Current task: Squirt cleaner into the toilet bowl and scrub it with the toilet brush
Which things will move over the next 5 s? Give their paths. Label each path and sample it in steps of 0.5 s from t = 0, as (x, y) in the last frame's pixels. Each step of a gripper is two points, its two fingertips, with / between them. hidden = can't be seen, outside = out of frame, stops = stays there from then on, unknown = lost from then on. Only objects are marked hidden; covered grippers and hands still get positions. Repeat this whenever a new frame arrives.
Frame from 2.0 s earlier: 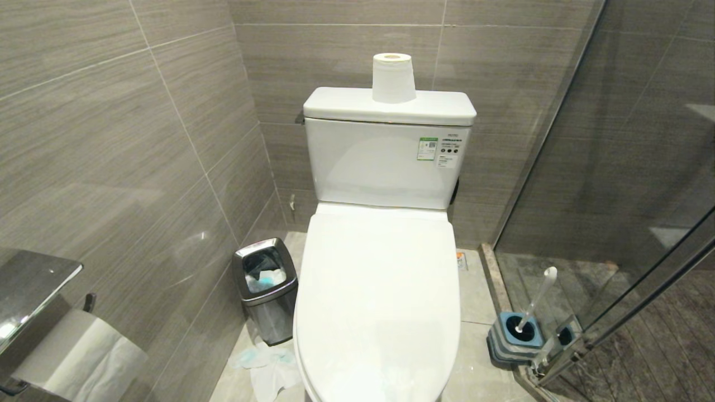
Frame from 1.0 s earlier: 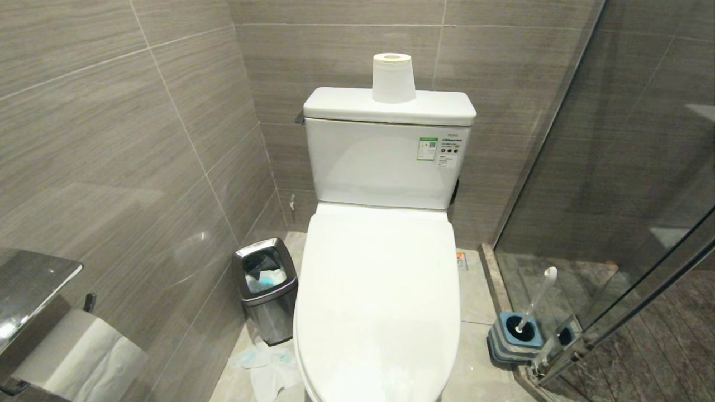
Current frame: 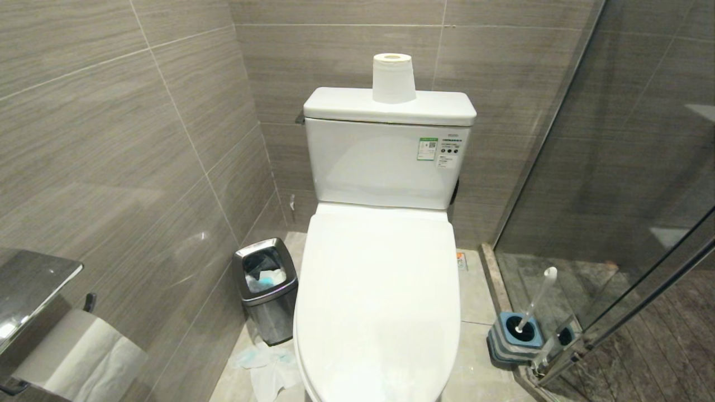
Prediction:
robot's left gripper: outside outside outside outside (67, 205)/(69, 205) (146, 235)/(148, 235) (178, 289)/(179, 289) (192, 350)/(193, 351) (199, 388)/(200, 389) (234, 389)/(235, 390) (264, 384)/(265, 384)

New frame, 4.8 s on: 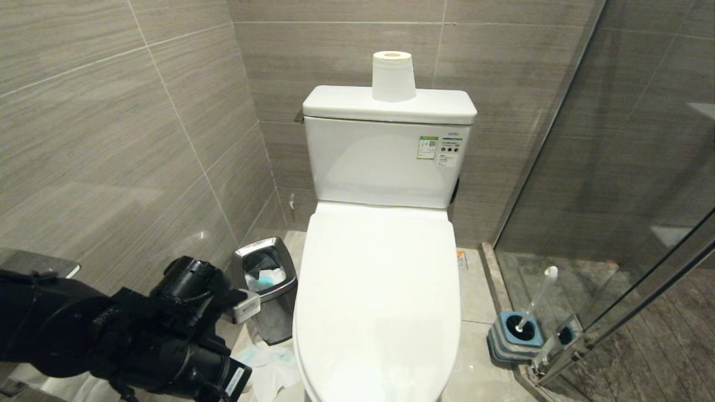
robot's left gripper: (257, 387)/(258, 387) (273, 365)/(274, 365) (257, 344)/(258, 344) (245, 355)/(246, 355) (257, 346)/(258, 346) (256, 347)/(257, 347) (268, 350)/(268, 349) (257, 331)/(257, 330) (251, 337)/(252, 337) (252, 349)/(253, 348) (256, 358)/(256, 358)

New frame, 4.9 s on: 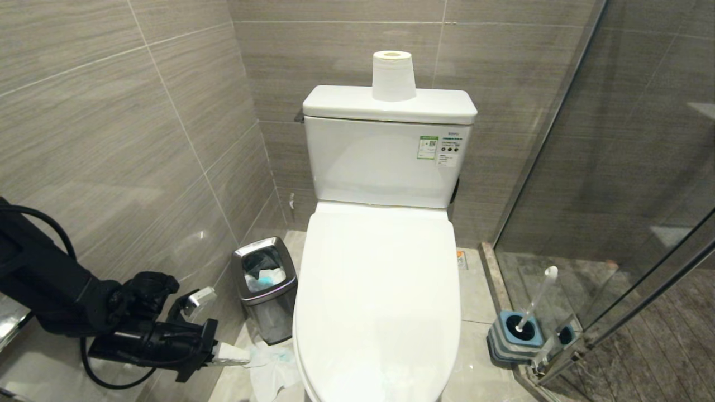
robot's left gripper: (256, 358)/(256, 357) (257, 343)/(257, 342) (245, 331)/(245, 330) (255, 350)/(256, 349) (268, 359)/(268, 359) (270, 370)/(270, 370) (270, 367)/(271, 367) (273, 367)/(273, 367) (277, 363)/(277, 363) (274, 368)/(284, 360) (283, 353)/(296, 344)

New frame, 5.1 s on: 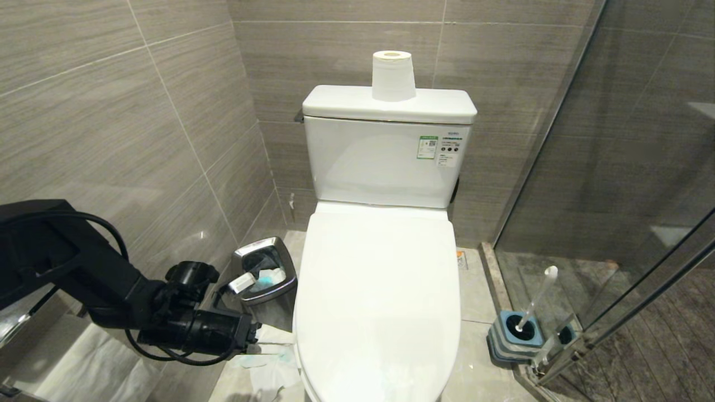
robot's left gripper: (284, 350)/(297, 341) (284, 353)/(299, 342) (293, 358)/(306, 347) (299, 358)/(314, 351) (302, 356)/(318, 352) (303, 358)/(321, 355) (300, 355)/(322, 354) (304, 358)/(327, 357) (308, 360)/(329, 358) (311, 358)/(330, 352) (315, 353)/(327, 344)

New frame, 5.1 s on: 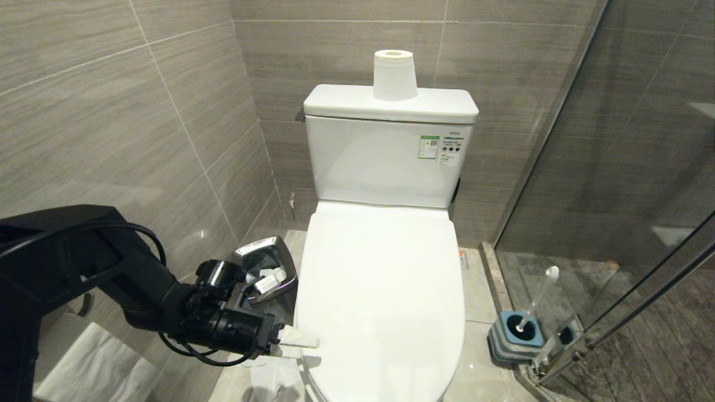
white toilet lid with seat: (381, 310) (381, 309) (381, 308) (381, 304) (381, 299) (382, 293) (382, 287) (382, 282) (382, 275) (383, 264) (383, 252)
robot's left gripper: (315, 352)/(327, 343) (317, 346)/(324, 337) (317, 343)/(322, 333) (308, 328)/(309, 314) (304, 319)/(298, 302) (307, 318)/(299, 300) (311, 317)/(307, 301) (332, 319)/(339, 297) (341, 316)/(356, 280) (328, 295)/(340, 256) (331, 275)/(342, 235)

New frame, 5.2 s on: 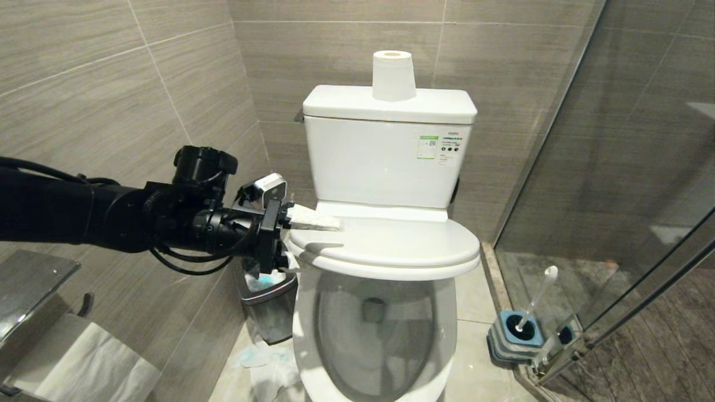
white toilet lid with seat: (383, 247) (385, 228) (385, 209) (385, 203) (386, 198) (387, 188) (387, 175) (387, 169) (387, 160) (388, 147) (388, 142)
robot's left gripper: (332, 266)/(344, 227) (337, 241)/(350, 200) (339, 219)/(352, 174) (336, 210)/(351, 156) (342, 205)/(357, 141) (351, 208)/(367, 140) (353, 180)/(362, 111) (341, 155)/(343, 82) (338, 142)/(336, 69) (338, 111)/(327, 35) (345, 95)/(329, 20)

